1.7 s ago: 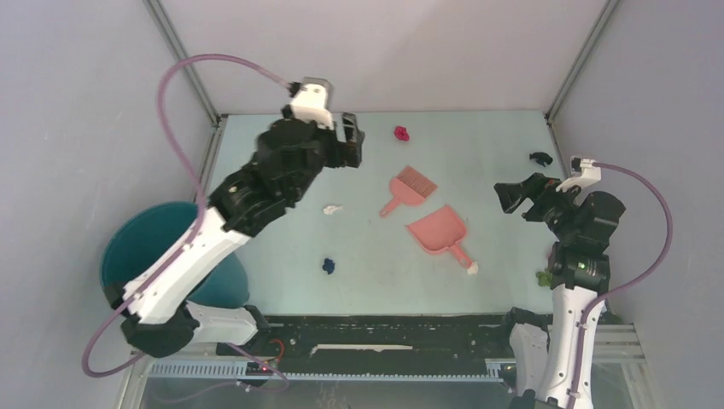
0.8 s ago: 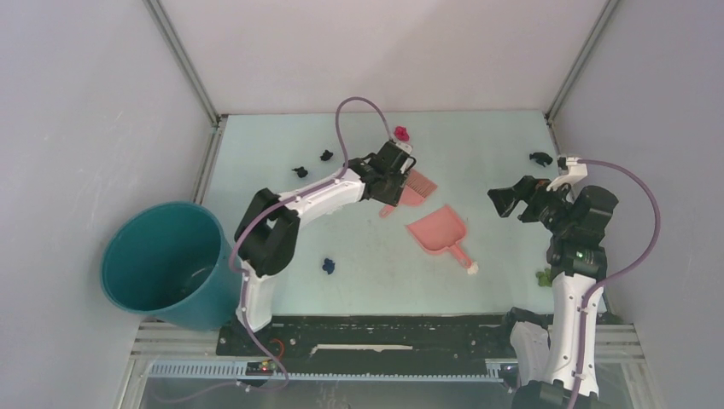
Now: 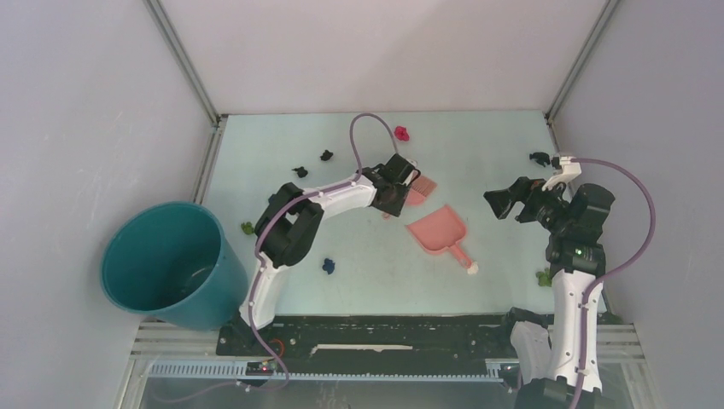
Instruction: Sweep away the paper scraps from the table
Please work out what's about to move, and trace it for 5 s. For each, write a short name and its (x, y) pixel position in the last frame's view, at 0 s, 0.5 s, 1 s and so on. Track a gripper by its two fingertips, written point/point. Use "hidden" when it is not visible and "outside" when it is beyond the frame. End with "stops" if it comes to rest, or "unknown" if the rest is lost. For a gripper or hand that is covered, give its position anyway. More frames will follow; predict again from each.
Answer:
pink hand brush: (411, 190) (411, 207) (419, 208) (432, 199) (442, 198) (442, 204) (434, 234) (430, 247) (426, 240) (411, 224) (403, 218)
robot's left gripper: (390, 210)/(397, 213) (400, 230)/(400, 230) (406, 231)/(407, 231) (433, 231)/(433, 231) (442, 232)/(442, 232) (408, 227)/(429, 232) (395, 225)/(411, 247) (419, 255)/(420, 259) (423, 255)/(423, 255) (401, 228)/(401, 228) (399, 227)/(399, 227)
robot's right gripper: (487, 192)/(513, 190) (485, 194)/(510, 191) (462, 204)/(481, 201) (434, 211)/(450, 208) (445, 203)/(451, 203) (450, 210)/(450, 210) (437, 241)/(437, 240) (434, 251)/(434, 250) (438, 250)/(440, 235) (445, 240)/(445, 228) (451, 229)/(449, 224)

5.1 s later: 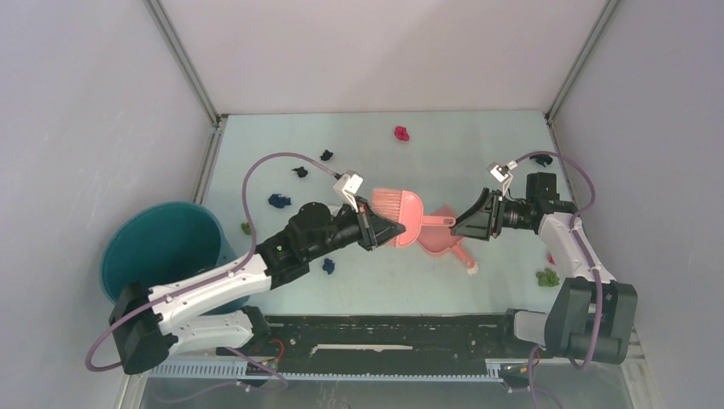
pink hand brush: (404, 217) (411, 220) (413, 220) (412, 221) (414, 217) (435, 195) (489, 165) (490, 173) (488, 172) (485, 173) (482, 174)
pink dustpan: (441, 234) (441, 234) (441, 234) (441, 234) (441, 234) (441, 234) (441, 234) (441, 236) (434, 245) (428, 249) (427, 251)
robot's left gripper: (403, 227)/(403, 227) (413, 229)/(413, 229) (415, 229)/(415, 229) (414, 230)/(414, 230) (392, 229)/(407, 228) (400, 248)/(423, 250) (416, 252)/(432, 247) (423, 250)/(429, 248) (409, 242)/(409, 242) (403, 233)/(403, 233) (390, 252)/(407, 263)
robot's right gripper: (451, 229)/(449, 224) (449, 229)/(448, 226) (449, 228)/(449, 226) (452, 224)/(451, 222) (453, 222)/(453, 222) (467, 208)/(467, 208) (512, 190)/(512, 190) (509, 194)/(509, 194) stops

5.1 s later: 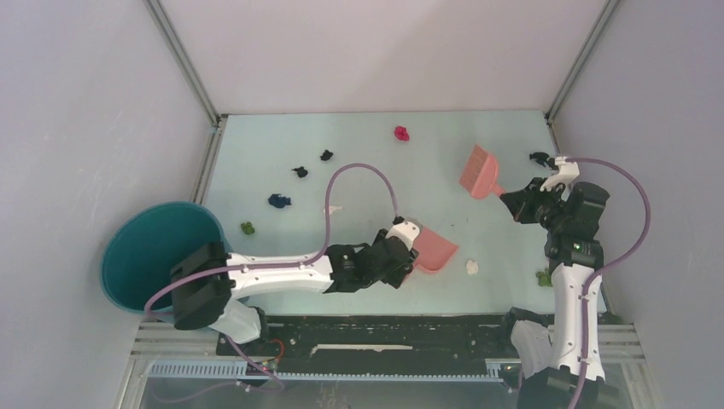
pink hand brush: (481, 174) (479, 176) (477, 176) (477, 176) (490, 176) (551, 172) (566, 172) hidden hidden (547, 176) hidden
pink dustpan: (428, 251) (429, 251) (429, 251) (431, 250) (433, 246) (421, 232) (416, 245) (415, 262) (417, 266) (425, 270) (433, 278)
large black paper scrap: (541, 158) (541, 158) (541, 158) (541, 158) (541, 158) (541, 158) (541, 158) (540, 158) hidden (490, 185) (490, 185)
robot's left gripper: (389, 258)/(405, 269) (394, 266)/(410, 278) (402, 268)/(419, 280) (399, 274)/(411, 283) (411, 273)/(416, 276) (392, 259)/(397, 263) (384, 269)/(389, 273) (384, 285)/(389, 289) (384, 288)/(389, 292) (391, 292)/(395, 296) (400, 293)/(404, 298)
robot's right gripper: (505, 195)/(505, 195) (502, 196)/(502, 196) (502, 196)/(502, 196) (501, 197)/(501, 197) (504, 197)/(504, 197) (567, 186)/(567, 186) (568, 160)/(568, 160) (560, 140)/(560, 140) (534, 160)/(534, 160) (537, 180)/(537, 180) (590, 256)/(590, 256)

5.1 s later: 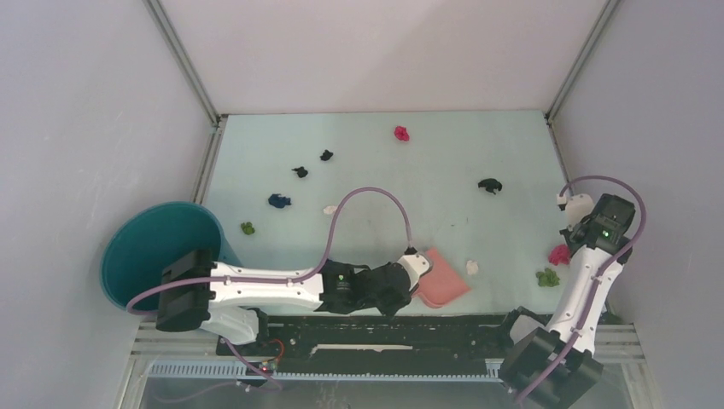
pink hand brush: hidden (535, 236) (528, 227) (543, 242) (541, 260) (506, 255) (513, 254) (498, 260) (469, 272) stops
pink dustpan: (436, 280) (437, 285) (438, 289) (438, 293) (432, 297) (426, 301) (433, 306) (440, 303) (445, 297) stops
large magenta paper scrap: (560, 254) (521, 239) (474, 237) (456, 237) stops
large green paper scrap: (547, 277) (547, 277) (547, 277) (547, 277) (528, 276) (490, 275) (481, 278) (472, 285) (456, 297) (447, 307) (447, 307)
robot's left gripper: (401, 298)/(405, 303) (401, 302)/(405, 307) (401, 304)/(404, 310) (405, 308)/(409, 313) (396, 309)/(400, 314) (390, 312)/(394, 317) (401, 316)/(405, 321) (404, 315)/(408, 321) (409, 312)/(413, 317) (406, 310)/(413, 320) (414, 311)/(417, 316)
robot's right gripper: (589, 263)/(589, 263) (532, 239)/(532, 239) (497, 221)/(497, 221) (574, 260)/(574, 260) (541, 253)/(541, 253) (511, 253)/(511, 253) (534, 251)/(534, 251) (503, 255)/(503, 255) (486, 268)/(486, 268) (484, 270)/(484, 270) (485, 262)/(485, 262)

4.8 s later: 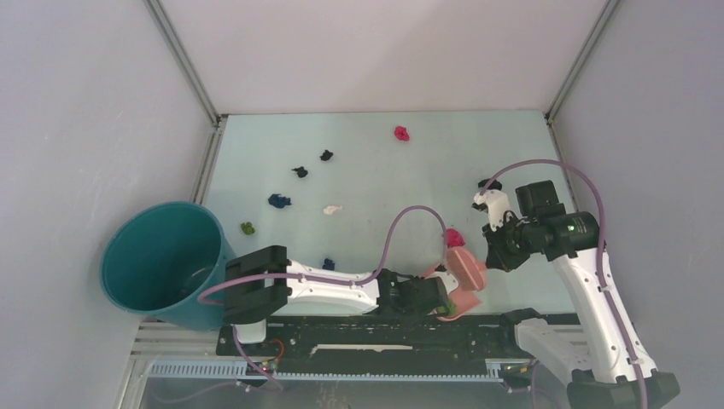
pink hand brush: (468, 268) (458, 278) (476, 222) (478, 213) (449, 236) (483, 195) (503, 164) (472, 206) (454, 231) (449, 244) (450, 244)
pink dustpan: (448, 294) (448, 293) (445, 283) (424, 280) (430, 275) (432, 277) (430, 281) (432, 280) (433, 278) stops
large black paper scrap: (490, 185) (490, 185) (490, 185) hidden hidden hidden (486, 190) (458, 220) hidden hidden hidden
large magenta paper scrap: (454, 238) (454, 238) (454, 238) (451, 244) (440, 269) (453, 251) (452, 248) (452, 249) (450, 256) (445, 268) (445, 272)
large green paper scrap: (447, 307) (447, 307) (442, 300) (425, 292) (431, 287) (433, 289) (430, 292) (432, 291) stops
robot's left gripper: (412, 311)/(417, 317) (414, 311)/(418, 316) (405, 305)/(409, 309) (389, 300)/(393, 304) (401, 293)/(406, 297) (401, 295)/(405, 299) (396, 300)/(400, 304) (401, 299)/(405, 303) (401, 298)/(406, 302) stops
robot's right gripper: (490, 263)/(490, 263) (474, 271)/(474, 271) (499, 219)/(499, 219) (482, 206)/(482, 206) (455, 236)/(455, 236) (500, 186)/(500, 186) (508, 156)/(508, 156) (470, 196)/(470, 196) (455, 234)/(455, 234) (452, 242)/(452, 242) (463, 232)/(463, 232)

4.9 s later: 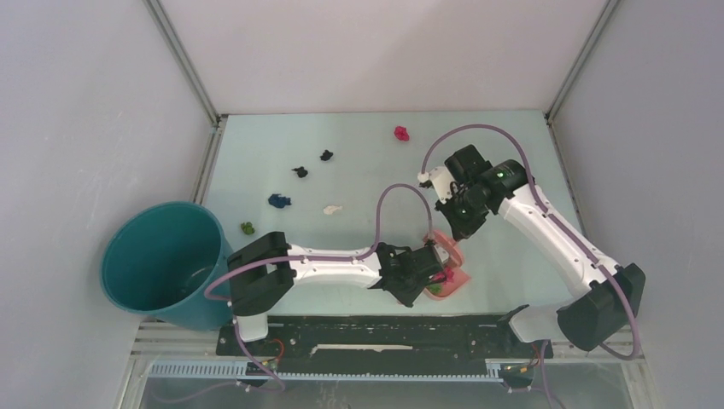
pink hand brush: (449, 245) (453, 241) (467, 235) (491, 227) (500, 222) (462, 229) (440, 236) (434, 240) stops
pink dustpan: (437, 276) (440, 273) (440, 267) (438, 255) (424, 241) (375, 218) (328, 205) (276, 193) (243, 188) (250, 183) (246, 163)
large black paper scrap: hidden hidden hidden hidden hidden (345, 200) (317, 196) (264, 191) (230, 193) (239, 189) (237, 170)
large magenta paper scrap: (445, 272) (447, 271) (447, 265) (444, 254) (431, 239) (381, 214) (335, 198) (283, 185) (247, 183) (256, 179) (256, 161)
large green paper scrap: (433, 287) (435, 285) (436, 279) (434, 267) (422, 254) (376, 233) (334, 219) (288, 204) (257, 199) (265, 196) (265, 179)
robot's left gripper: (407, 296)/(411, 300) (409, 296)/(413, 300) (412, 294)/(416, 298) (415, 291)/(419, 295) (396, 273)/(402, 277) (351, 258)/(358, 260) (314, 254)/(321, 254) (284, 238)/(290, 237) (259, 237)/(265, 234) (268, 231)/(274, 228) (269, 215)/(276, 213)
robot's right gripper: (459, 236)/(459, 236) (466, 230)/(466, 230) (479, 225)/(479, 225) (532, 206)/(532, 206) (524, 219)/(524, 219) (484, 222)/(484, 222) (463, 231)/(463, 231) (461, 232)/(461, 232) stops

